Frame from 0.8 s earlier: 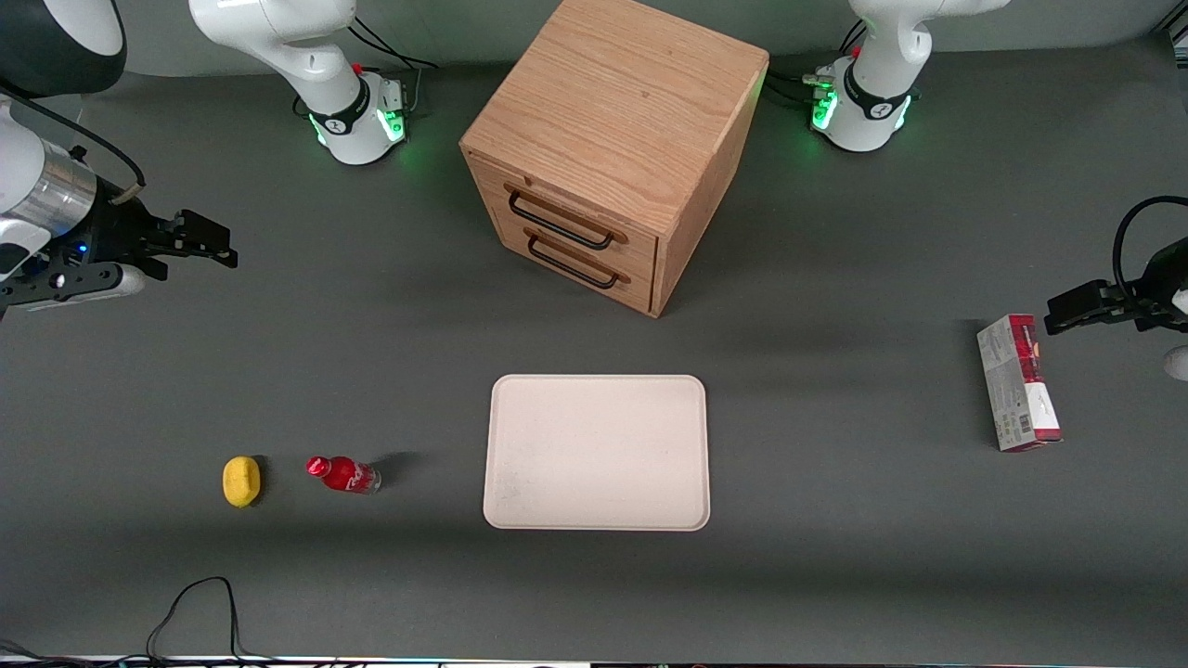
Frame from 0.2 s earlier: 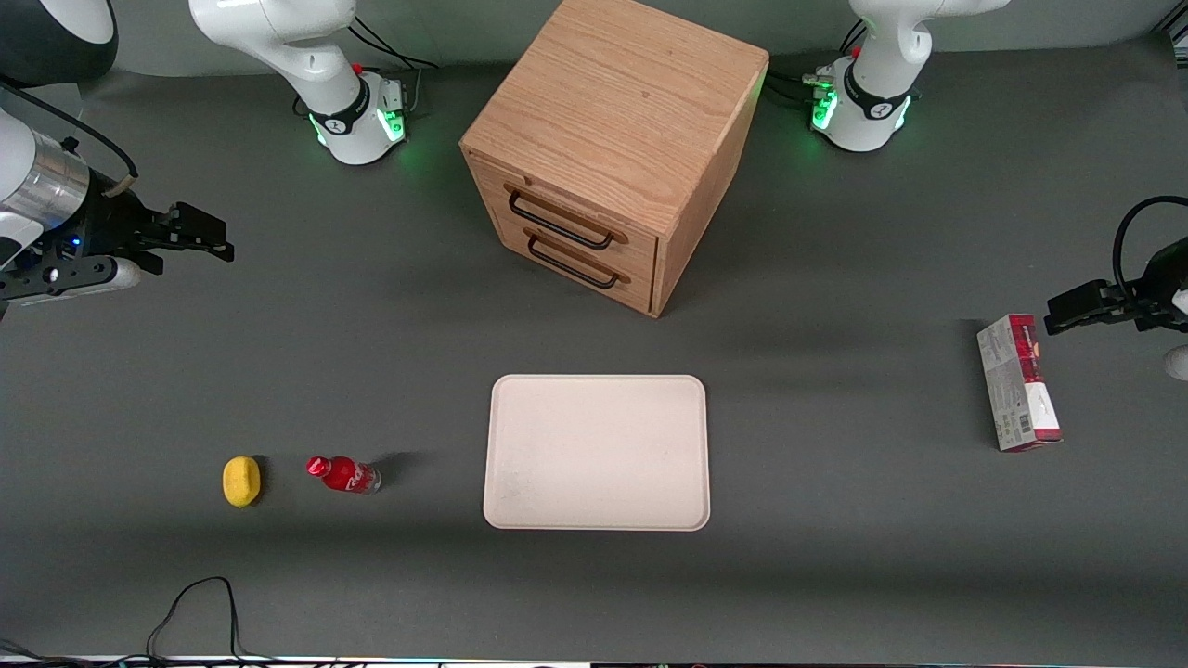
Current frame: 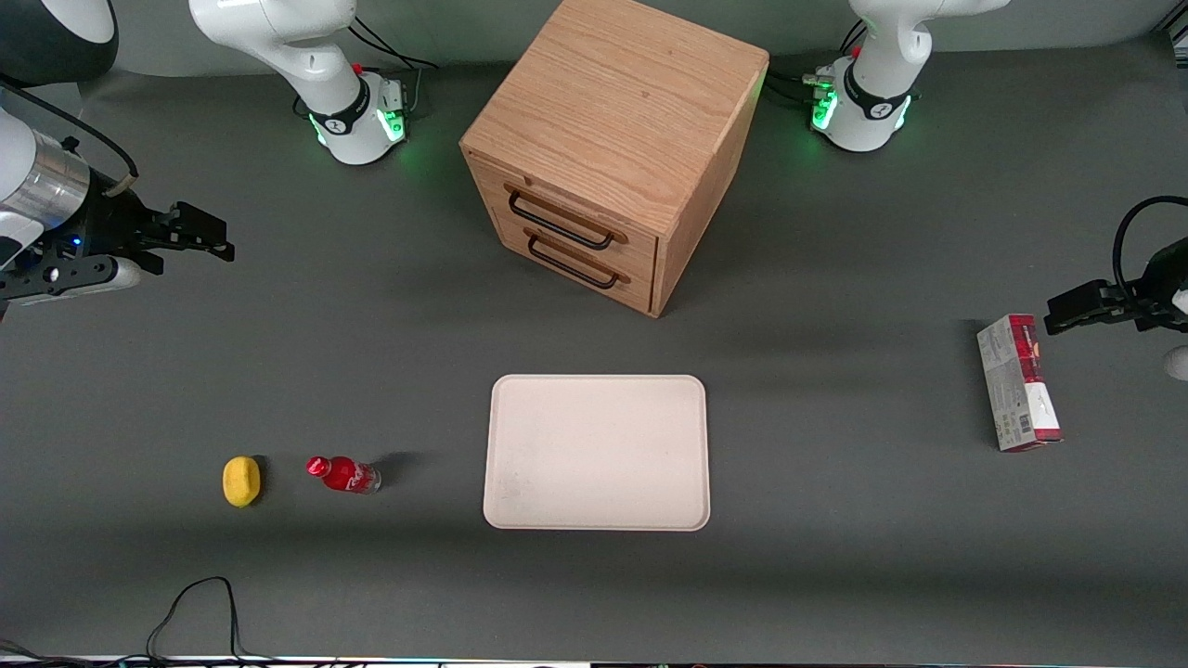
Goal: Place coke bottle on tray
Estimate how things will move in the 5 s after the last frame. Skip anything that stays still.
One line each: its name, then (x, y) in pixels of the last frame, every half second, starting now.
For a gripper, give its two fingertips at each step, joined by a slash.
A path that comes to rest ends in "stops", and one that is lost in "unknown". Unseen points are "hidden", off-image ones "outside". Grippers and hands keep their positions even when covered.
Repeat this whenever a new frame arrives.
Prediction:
red coke bottle: (345, 475) (345, 475) (345, 475) (345, 475) (345, 475) (345, 475) (345, 475) (345, 475) (345, 475) (344, 471) (328, 423)
gripper: (166, 268)/(231, 256) (162, 269)/(228, 257) (172, 325)/(238, 314) (249, 453)/(311, 447) (267, 465)/(328, 459) (285, 477)/(343, 472) (297, 480)/(353, 475) (297, 475)/(351, 470) (314, 468)/(333, 466) (312, 465)/(331, 463) (245, 393)/(266, 390)

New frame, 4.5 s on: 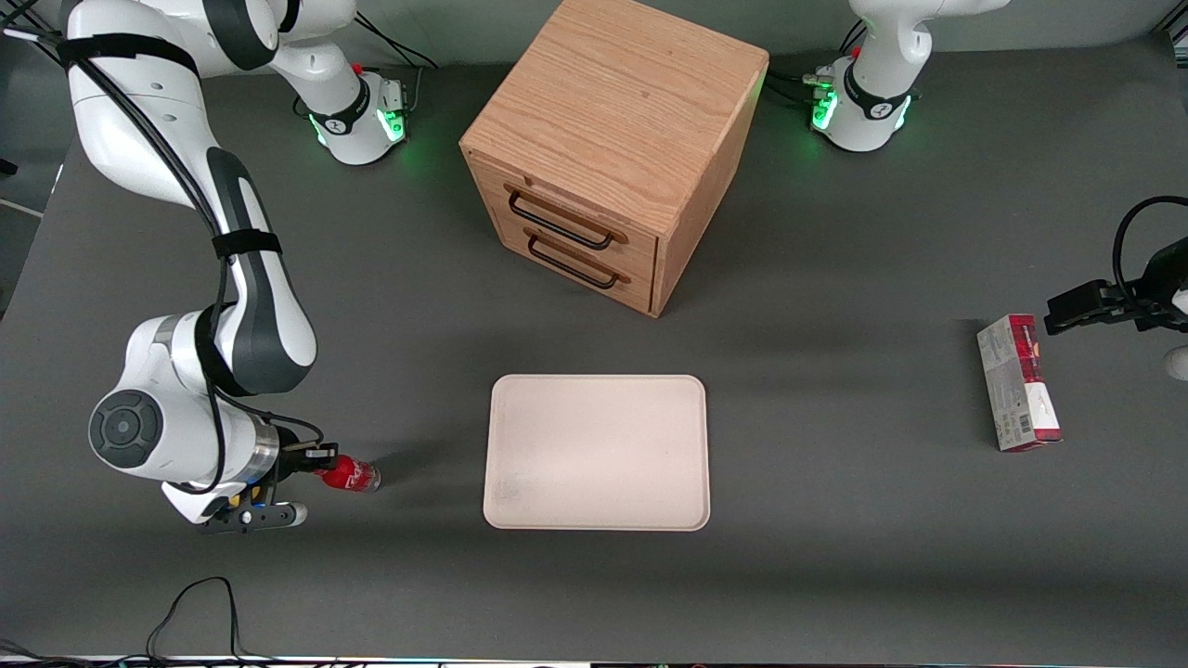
red coke bottle: (345, 475) (329, 427) (313, 379) (296, 330) (384, 389) (481, 456) (505, 475) stops
gripper: (313, 466)/(332, 464) (253, 402)/(274, 399) (198, 278)/(220, 274) (240, 300)/(263, 298) (394, 395)/(415, 399) (465, 443)/(484, 449) (480, 456)/(498, 461) (476, 457)/(503, 464) (456, 447)/(511, 461) (356, 383)/(418, 384) (232, 254)/(294, 244)

